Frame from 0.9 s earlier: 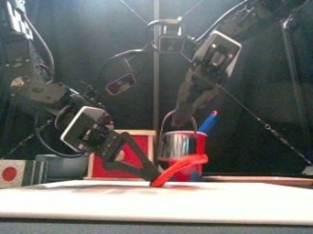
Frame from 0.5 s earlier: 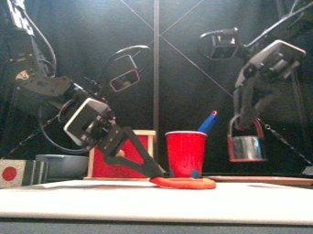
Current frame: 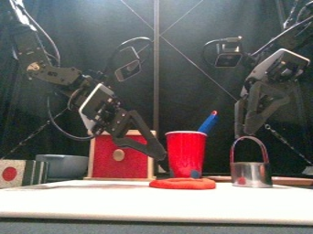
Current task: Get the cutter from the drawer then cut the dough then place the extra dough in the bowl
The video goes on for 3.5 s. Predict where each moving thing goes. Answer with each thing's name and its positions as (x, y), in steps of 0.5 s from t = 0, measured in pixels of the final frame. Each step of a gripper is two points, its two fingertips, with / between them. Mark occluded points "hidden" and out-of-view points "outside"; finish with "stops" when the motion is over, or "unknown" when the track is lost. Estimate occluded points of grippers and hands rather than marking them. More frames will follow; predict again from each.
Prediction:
red dough ring: (182, 184) (182, 184) (183, 184) (166, 149) (112, 110) (68, 130) (66, 133) (68, 154)
left gripper: (162, 160)/(166, 155) (174, 179)/(178, 177) (176, 183)/(180, 182) (162, 142)/(165, 140) (113, 95)/(116, 93) (71, 115)/(75, 113) (58, 124)/(73, 116) (63, 127)/(75, 115)
right gripper: (238, 138)/(248, 135) (218, 123)/(224, 124) (215, 121)/(220, 124) (214, 121)/(218, 124) (197, 105)/(200, 108) (176, 84)/(178, 88) (176, 80)/(176, 90) (173, 79)/(173, 90)

